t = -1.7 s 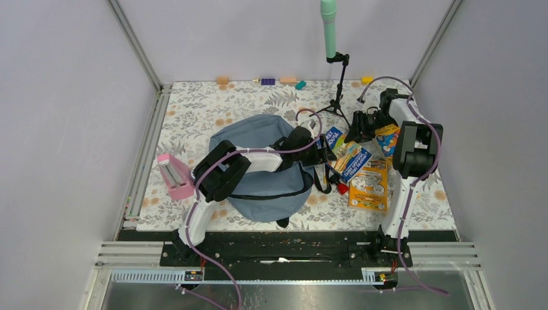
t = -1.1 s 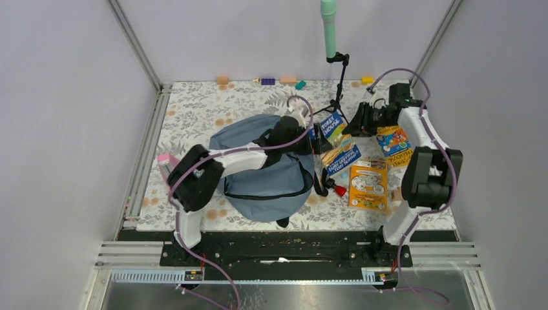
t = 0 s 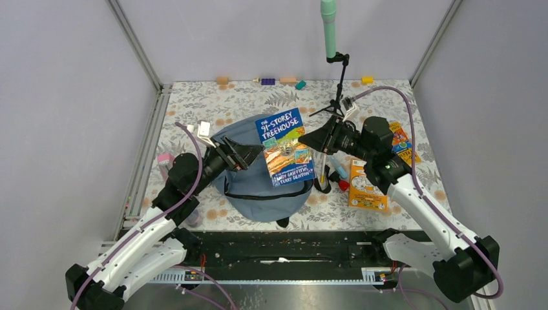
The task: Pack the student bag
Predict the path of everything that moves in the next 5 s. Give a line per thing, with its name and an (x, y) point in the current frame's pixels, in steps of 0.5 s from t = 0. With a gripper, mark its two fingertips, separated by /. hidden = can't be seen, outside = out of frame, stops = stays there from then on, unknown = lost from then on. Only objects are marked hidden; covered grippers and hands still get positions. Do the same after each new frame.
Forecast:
blue Treehouse book: (285, 147) (279, 151) (276, 155) (274, 159) (275, 160) (286, 159) (317, 153) (327, 152) (327, 153) (326, 159) (323, 172)
robot's left gripper: (250, 146)/(264, 146) (263, 147)/(273, 148) (272, 147)/(274, 148) (270, 152)/(271, 154) (273, 153)/(273, 155) (265, 151)/(275, 162) (250, 174)/(268, 189) (251, 185)/(264, 205) (250, 181)/(261, 194) (259, 183)/(259, 183) (252, 153)/(252, 153)
robot's right gripper: (299, 138)/(302, 138) (295, 140)/(297, 140) (293, 144)/(295, 143) (290, 165)/(295, 153) (284, 171)/(284, 164) (291, 166)/(293, 164) (329, 153)/(333, 154) (329, 156)/(333, 158) (329, 157)/(332, 158) (327, 164)/(330, 165) (327, 175)/(329, 178)

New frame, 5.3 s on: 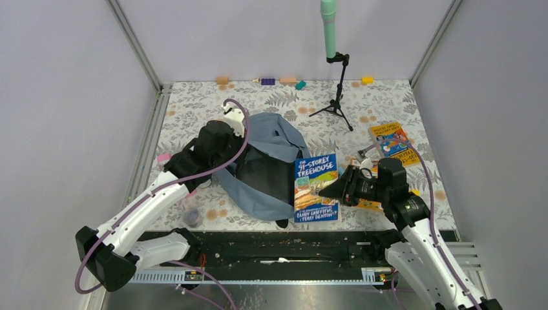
blue Treehouse book: (316, 188) (302, 205) (298, 187) (294, 169) (280, 165) (277, 166) stops
robot's left gripper: (250, 147)/(251, 147) (253, 149)/(253, 149) (256, 152)/(256, 152) (259, 154)/(259, 154) (261, 155)/(261, 155) (261, 156)/(261, 156) (261, 156)/(261, 156) (259, 155)/(259, 155) (256, 154)/(256, 154) stops
robot's right gripper: (319, 193)/(322, 195) (304, 209)/(307, 212) (296, 178)/(298, 183) (295, 169)/(296, 174) (273, 161)/(275, 166) (268, 161)/(273, 167) (270, 159)/(282, 168) (284, 162)/(302, 166) (334, 161)/(355, 168) (368, 170)/(385, 186) (380, 173)/(393, 192)

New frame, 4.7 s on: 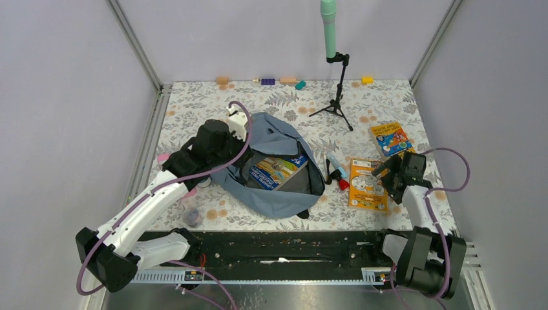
orange book: (368, 184) (361, 184) (354, 185) (347, 185) (343, 183) (338, 179) stops
red and black stamp: (341, 182) (336, 180) (330, 178) (326, 176) (323, 174) stops
light blue highlighter: (338, 166) (337, 164) (336, 162) (334, 161) (329, 159) (322, 155) stops
robot's left gripper: (253, 153)/(253, 153) (253, 153)/(253, 153) (253, 153)/(253, 153) (254, 153)/(254, 153) (254, 153)/(254, 153) (253, 153)/(254, 153) (266, 148)/(285, 164) (314, 183)/(328, 205) (330, 183)/(345, 205) (333, 187)/(333, 187) (330, 186)/(330, 186)
robot's right gripper: (375, 174)/(389, 192) (374, 169)/(386, 187) (365, 176)/(374, 188) (359, 184)/(364, 192) (353, 184)/(357, 190) (353, 178)/(354, 179) (350, 173)/(350, 173) (349, 171)/(349, 171) (348, 170)/(348, 170) (345, 167)/(352, 175) (345, 169)/(358, 183)

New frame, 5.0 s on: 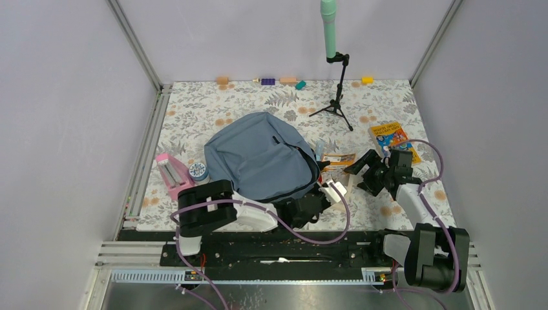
orange book: (336, 177) (336, 180) (331, 182) (328, 182) (327, 181) (326, 181) (326, 181) (326, 181) (331, 181) (342, 181) (346, 172)
robot's left gripper: (331, 187)/(331, 187) (336, 196)/(336, 197) (336, 196)/(344, 210) (323, 185)/(340, 202) (325, 192)/(337, 215) (325, 185)/(336, 201) (328, 191)/(328, 192) (326, 191)/(327, 192) (327, 193)/(330, 196) (316, 183)/(335, 203) (301, 177)/(318, 185)
robot's right gripper: (345, 170)/(357, 184) (344, 172)/(354, 186) (347, 180)/(347, 180) (345, 176)/(345, 176) (344, 175)/(344, 175) (344, 174)/(344, 174) (341, 170)/(347, 179) (338, 173)/(346, 185) (336, 178)/(336, 179) (352, 177)/(352, 177) (357, 165)/(357, 165)

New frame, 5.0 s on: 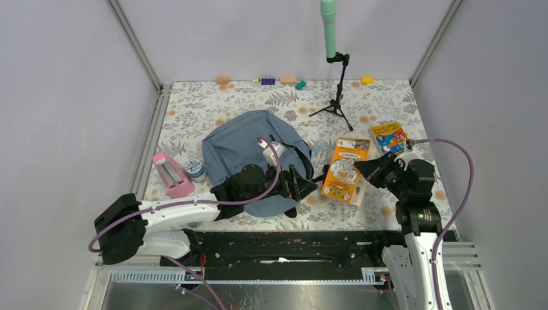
orange book: (346, 170) (332, 158) (327, 159) (319, 162) (318, 163) (320, 163) (323, 163) (326, 164) (333, 167) (341, 170) (346, 174)
red and black stamp: hidden hidden (352, 181) (364, 186) hidden hidden hidden hidden hidden hidden hidden
robot's left gripper: (301, 178)/(318, 186) (301, 178)/(313, 185) (314, 172)/(322, 183) (316, 181)/(317, 183) (313, 182)/(314, 185) (318, 185)/(319, 188) (315, 175)/(321, 190) (290, 171)/(304, 188) (260, 170)/(281, 181) (259, 173)/(279, 187) (266, 179)/(284, 198)
robot's right gripper: (356, 163)/(356, 163) (345, 151)/(345, 151) (340, 152)/(340, 152) (337, 152)/(340, 150) (331, 157)/(333, 155) (323, 164)/(321, 161) (324, 160)/(323, 159) (325, 157)/(326, 157) (330, 160)/(333, 162) (340, 164)/(344, 166) (345, 168)/(349, 170)

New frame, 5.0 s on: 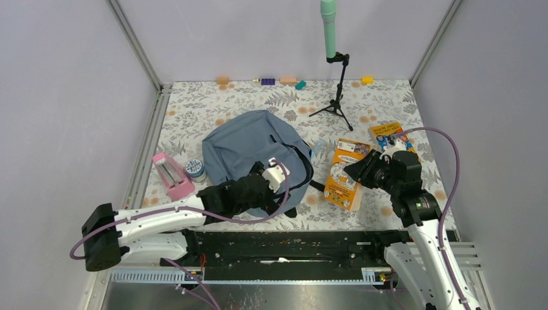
orange book: (347, 174) (346, 175) (338, 181) (318, 185) (299, 181) (296, 178) (284, 165) (276, 163) stops
robot's left gripper: (265, 180)/(283, 200) (257, 179)/(269, 190) (260, 174)/(260, 174) (253, 152)/(254, 152) (251, 158)/(251, 158) (243, 151)/(243, 151) (247, 153)/(247, 154) stops
robot's right gripper: (345, 168)/(349, 170) (346, 168)/(350, 169) (338, 173)/(342, 175) (320, 181)/(322, 184) (300, 172)/(302, 176) (302, 178)/(303, 183) (287, 156)/(289, 160) (276, 147)/(284, 158) (284, 149)/(296, 158) (308, 152)/(328, 158) (358, 150)/(382, 156)

